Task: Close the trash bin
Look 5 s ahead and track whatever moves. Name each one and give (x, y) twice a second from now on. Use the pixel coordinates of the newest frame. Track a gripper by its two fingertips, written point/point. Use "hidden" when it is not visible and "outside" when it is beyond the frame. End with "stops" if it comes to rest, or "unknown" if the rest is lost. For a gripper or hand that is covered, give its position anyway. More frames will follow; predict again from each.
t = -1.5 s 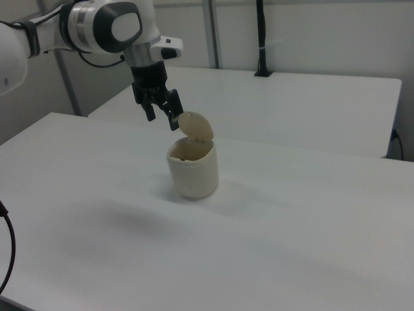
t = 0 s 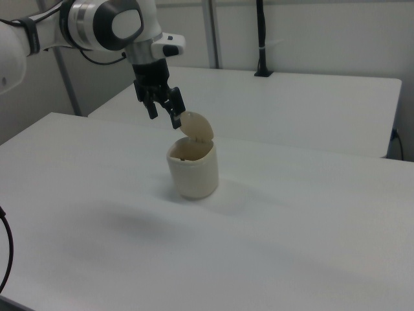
gripper: (178, 127)/(156, 118) (178, 127)/(156, 118) (178, 127)/(156, 118) (176, 127)/(161, 122) (183, 124)/(174, 120) (193, 126)/(186, 122) (195, 122)/(189, 119) (202, 108)/(200, 107) (203, 106)/(201, 105) (200, 104)/(197, 104) (195, 109)/(192, 108)

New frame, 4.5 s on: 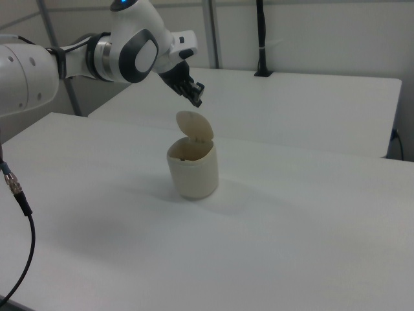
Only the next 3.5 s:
cream trash bin lid: (195, 126) (194, 131) (192, 136) (191, 144) (190, 148) stops
gripper: (200, 104)/(197, 104) (195, 109)/(192, 108) (191, 126)/(189, 125) (186, 144)/(184, 144) (183, 152)/(181, 151) (184, 150)/(181, 149) (174, 143)/(160, 139) (162, 133)/(139, 127)

